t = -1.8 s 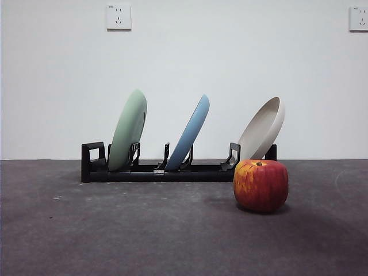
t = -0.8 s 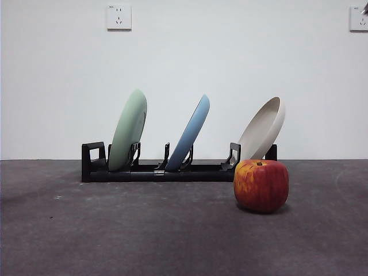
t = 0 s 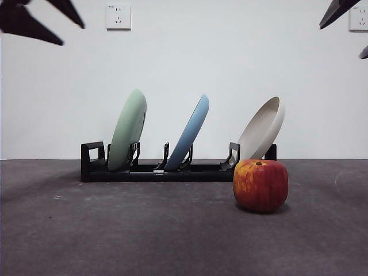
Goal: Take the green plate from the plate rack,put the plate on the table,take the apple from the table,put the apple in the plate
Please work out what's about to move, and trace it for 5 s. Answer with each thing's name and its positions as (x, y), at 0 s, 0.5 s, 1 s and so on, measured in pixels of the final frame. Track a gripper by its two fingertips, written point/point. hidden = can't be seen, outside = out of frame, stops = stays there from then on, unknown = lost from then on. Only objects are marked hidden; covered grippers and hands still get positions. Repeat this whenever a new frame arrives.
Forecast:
green plate: (128, 130) (128, 130) (128, 130) (114, 80) (105, 41) (131, 123) (129, 203) stops
red apple: (261, 186) (261, 186) (261, 186) (261, 186) (261, 186) (261, 186) (261, 186) (261, 186) (262, 186) (212, 131) (165, 133)
left gripper: (84, 28)/(63, 44) (118, 67)/(97, 79) (144, 99)/(129, 103) outside outside (172, 108)/(167, 110) (177, 164)/(164, 169) (187, 2)/(145, 14) outside outside outside
right gripper: (320, 28)/(359, 57) (321, 28)/(360, 57) (321, 28)/(361, 57) (321, 28)/(361, 57) (321, 28)/(360, 57) (320, 28)/(360, 58) (312, 31)/(354, 61) (263, 69)/(315, 91) (240, 169)/(289, 170) (188, 140)/(234, 142) (140, 143)/(186, 143)

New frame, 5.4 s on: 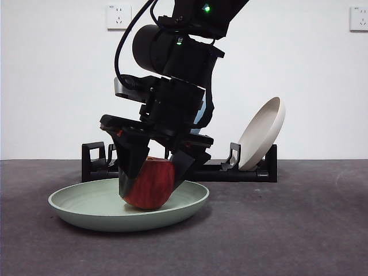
left gripper: outside outside outside outside (63, 103)/(58, 108) (85, 85)/(82, 90) (37, 22)/(34, 26) outside outside outside outside
right gripper: (123, 197)/(171, 190) (116, 177)/(172, 178) (144, 83)/(197, 94) (251, 25)/(283, 29) (308, 105)/(311, 109) (307, 115)/(310, 120) (306, 118)/(309, 124) (306, 118)/(309, 124) (306, 118)/(309, 124) outside outside

